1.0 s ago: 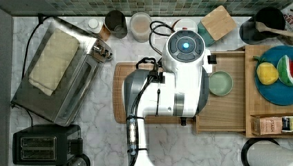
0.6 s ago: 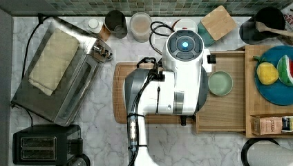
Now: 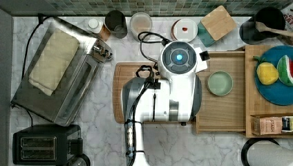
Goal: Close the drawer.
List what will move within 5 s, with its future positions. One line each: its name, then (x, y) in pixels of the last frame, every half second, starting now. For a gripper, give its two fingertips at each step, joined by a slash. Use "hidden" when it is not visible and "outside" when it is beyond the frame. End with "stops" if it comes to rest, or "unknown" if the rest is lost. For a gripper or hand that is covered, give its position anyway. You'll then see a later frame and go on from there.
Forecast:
wooden drawer with black handle: (219, 91) (219, 91) (219, 91) (219, 91) (219, 91) (219, 91) (219, 91) (225, 91) (238, 91) (251, 91) (265, 91)
small green bowl: (220, 83) (220, 83) (220, 83) (220, 83) (220, 83) (220, 83) (220, 83) (226, 83) (238, 83) hidden hidden
gripper: (173, 76)/(169, 74) (165, 85)/(161, 85) (160, 87)/(156, 87) (162, 86)/(158, 86) (162, 88)/(158, 89) (161, 88)/(157, 88) (171, 93)/(167, 93) (184, 94)/(181, 94) (195, 91)/(192, 92) (216, 91)/(213, 91) (226, 89)/(222, 89)

